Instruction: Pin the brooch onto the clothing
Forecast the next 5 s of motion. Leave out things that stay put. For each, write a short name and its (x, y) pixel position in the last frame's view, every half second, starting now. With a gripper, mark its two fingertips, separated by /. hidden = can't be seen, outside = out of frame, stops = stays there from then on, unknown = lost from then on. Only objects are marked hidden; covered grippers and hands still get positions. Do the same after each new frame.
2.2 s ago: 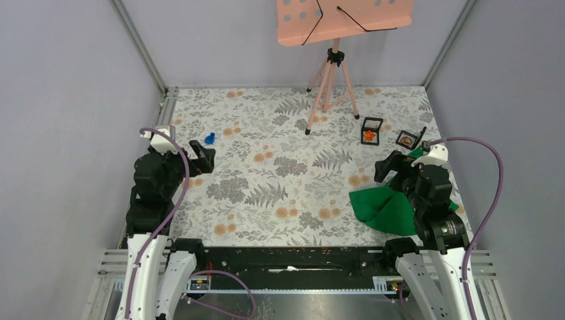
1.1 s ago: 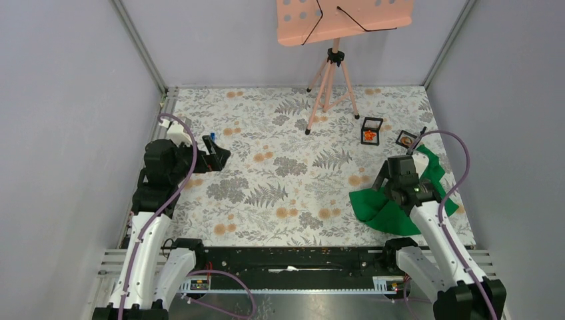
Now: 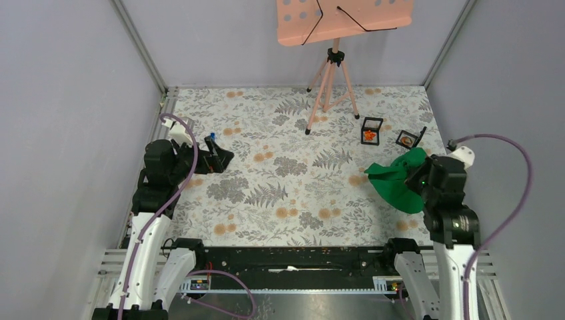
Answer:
green T-shirt: (403, 180) (371, 177) (315, 179) (312, 196) (314, 209) (314, 209) (315, 208) (316, 206) (316, 162) (303, 141) (286, 174)
robot's left gripper: (210, 152)/(232, 153) (223, 151)/(242, 156) (233, 153)/(250, 164) (246, 162)/(260, 172) (254, 198)/(272, 198) (260, 208)/(275, 209) (261, 212)/(276, 212) (268, 215)/(269, 215) (258, 162)/(258, 162) (199, 123)/(200, 123) (215, 147)/(216, 147)
robot's right gripper: (411, 170)/(411, 170) (391, 148)/(391, 148) (310, 154)/(310, 154) (331, 166)/(344, 163) (333, 187)/(357, 183) (334, 182)/(357, 179) (330, 177)/(348, 172) (339, 169)/(339, 169) (357, 123)/(357, 123) (420, 106)/(421, 106) (365, 153)/(388, 153)

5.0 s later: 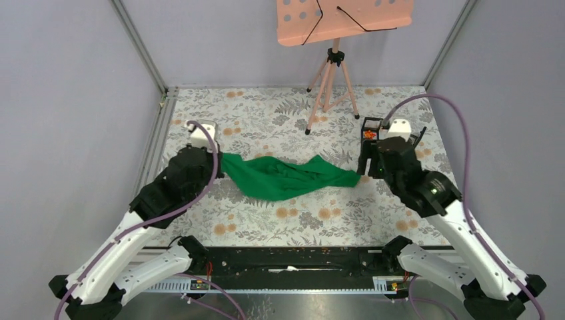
green T-shirt: (284, 177) (275, 180) (275, 176) (274, 171) (274, 166) (287, 132) (290, 151) (287, 169) (278, 195) (273, 202) (273, 202)
robot's left gripper: (220, 152)/(220, 152) (230, 168)/(230, 168) (231, 170)/(232, 170) (231, 170)/(231, 170) (219, 155)/(219, 155) (177, 111)/(178, 111) (168, 104)/(168, 104) (137, 96)/(137, 96) (194, 121)/(198, 120) (201, 128)/(223, 120) (215, 135)/(236, 129)
robot's right gripper: (360, 158)/(383, 158) (314, 180)/(333, 177) (278, 170)/(292, 167) (272, 170)/(281, 167) (292, 141)/(292, 141) (399, 100)/(399, 100) (431, 108)/(431, 108) (453, 96)/(453, 96) (348, 106)/(353, 106) (327, 130)/(352, 130) (332, 175)/(356, 176)

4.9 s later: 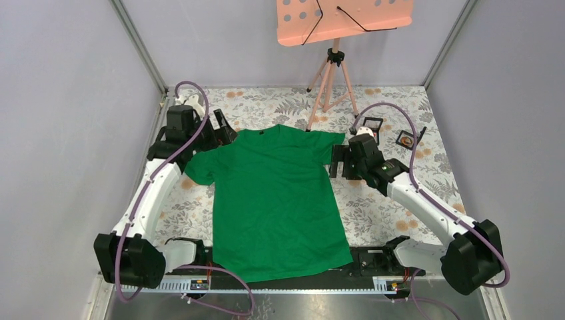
orange-gold brooch: hidden hidden (369, 135) (369, 135) (369, 135) (369, 135) (368, 134) (367, 131) (369, 129) (370, 133) (348, 150)
robot's left gripper: (215, 140)/(236, 134) (201, 135)/(225, 131) (191, 134)/(214, 127) (191, 134)/(214, 127) (191, 134)/(214, 127) (191, 134)/(213, 127) (190, 134)/(213, 127) (190, 134)/(212, 127) (190, 134)/(212, 127) (194, 132)/(215, 126) (218, 134)/(240, 134)
robot's right gripper: (330, 170)/(354, 171) (351, 163)/(374, 170) (370, 136)/(384, 145) (368, 130)/(376, 137) (368, 132)/(374, 138) (370, 132)/(376, 139) (371, 133)/(374, 138) (371, 129)/(371, 129) (371, 128)/(371, 128) (372, 130)/(372, 130) (354, 139)/(354, 139)

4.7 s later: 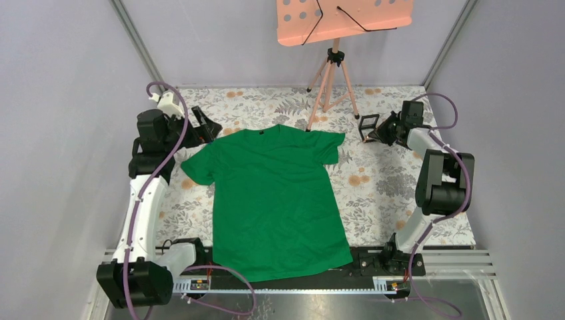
orange-gold brooch: (368, 139) (329, 160) (300, 175) (286, 182) (285, 182) (284, 180) (283, 163) (294, 186) (293, 190) stops
robot's left gripper: (200, 131)/(220, 126) (235, 146)/(256, 151) (260, 180)/(279, 188) (273, 183)/(291, 192) (281, 181)/(288, 184) (283, 182)/(283, 182) (279, 167)/(280, 168) (290, 190)/(290, 191) (289, 194)/(289, 195) stops
robot's right gripper: (369, 134)/(369, 134) (331, 153)/(331, 153) (294, 174)/(294, 174) (287, 173)/(287, 173) (286, 174)/(286, 174) (286, 174)/(288, 174) (319, 158)/(339, 158) (315, 196)/(320, 182) (297, 202)/(298, 194) (294, 193)/(295, 190) (293, 190)/(293, 189)

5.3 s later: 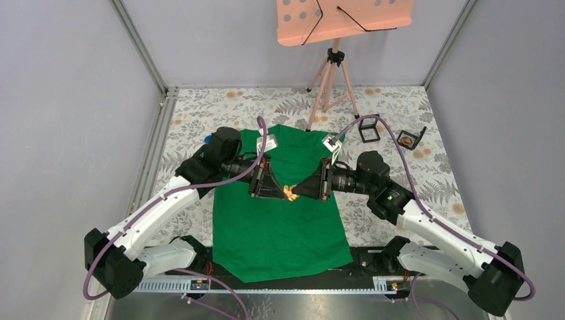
orange-gold brooch: (290, 193) (290, 193) (291, 194) (291, 195) (292, 194) (293, 188) (294, 181) (293, 181) (292, 181) (290, 181) (286, 171)
robot's left gripper: (287, 196)/(287, 196) (286, 196)/(286, 197) (287, 198)/(287, 198) (287, 198)/(287, 198) (287, 197)/(287, 198) (284, 182)/(285, 194) (286, 175)/(285, 186) (287, 177)/(287, 181) (288, 178)/(288, 181) (287, 180)/(287, 181) (282, 176)/(282, 176)
robot's right gripper: (292, 189)/(292, 189) (295, 191)/(299, 187) (296, 187)/(301, 182) (292, 188)/(294, 185) (292, 187)/(292, 187) (298, 179)/(298, 179) (298, 173)/(298, 173) (297, 174)/(297, 174) (294, 174)/(294, 174) (293, 174)/(293, 174) (295, 178)/(301, 171)

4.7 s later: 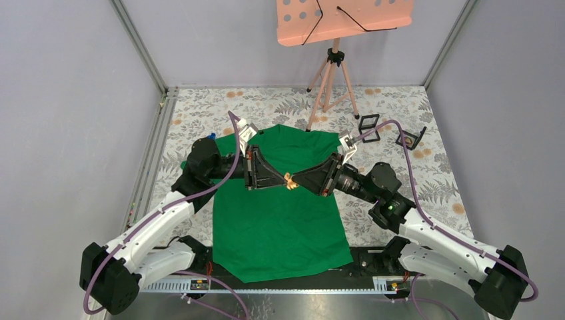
orange-gold brooch: (290, 181) (282, 163) (271, 134) (266, 130) (267, 129) (267, 129) (267, 129) (265, 131) (254, 138) (245, 155) (244, 164)
robot's left gripper: (287, 180)/(287, 180) (279, 166)/(279, 166) (267, 132)/(267, 132) (263, 131)/(263, 131) (263, 130)/(263, 130) (264, 131)/(264, 131) (264, 131)/(264, 131) (264, 132)/(265, 132) (244, 144)/(244, 144) (240, 162)/(241, 162) (242, 164)/(242, 164)
robot's right gripper: (292, 176)/(293, 174) (303, 165)/(319, 161) (308, 166)/(327, 164) (295, 184)/(310, 181) (297, 191)/(308, 187) (302, 192)/(305, 191) (303, 194)/(303, 194) (303, 198)/(307, 197) (284, 179)/(294, 174) (269, 170)/(280, 165) (272, 170)/(277, 167)

